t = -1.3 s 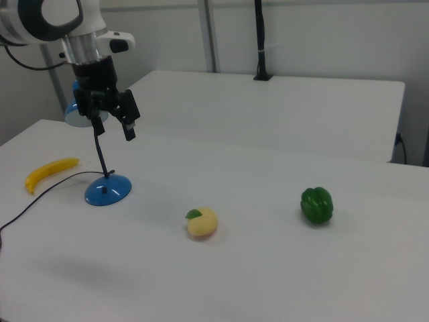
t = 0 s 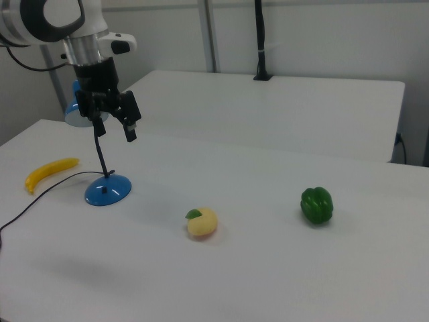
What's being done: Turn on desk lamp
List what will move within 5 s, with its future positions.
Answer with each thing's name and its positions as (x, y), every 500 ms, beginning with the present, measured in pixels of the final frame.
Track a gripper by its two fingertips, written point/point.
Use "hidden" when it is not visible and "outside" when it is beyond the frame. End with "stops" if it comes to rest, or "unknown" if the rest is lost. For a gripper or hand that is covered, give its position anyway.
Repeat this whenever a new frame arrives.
gripper: (132, 140)/(104, 135) (129, 143)/(110, 140) (120, 144)/(120, 144) (120, 157)/(119, 157) (115, 181)/(115, 181) (115, 196)/(115, 196) (109, 195)/(109, 195) (106, 191)/(106, 191) stops

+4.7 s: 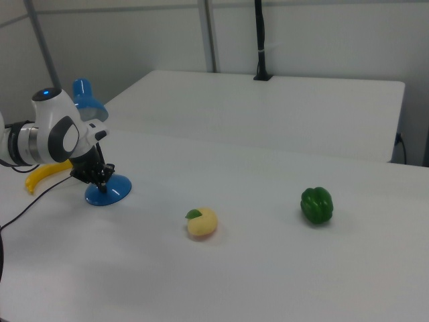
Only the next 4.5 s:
gripper: (105, 189)/(105, 189) (105, 187)/(104, 187) (105, 188)/(105, 188) (107, 184)/(106, 184) (107, 185)/(106, 186) (121, 188)/(120, 188) (128, 169)/(128, 169) (129, 150)/(126, 149) (140, 148)/(114, 144) (140, 147)/(112, 142)

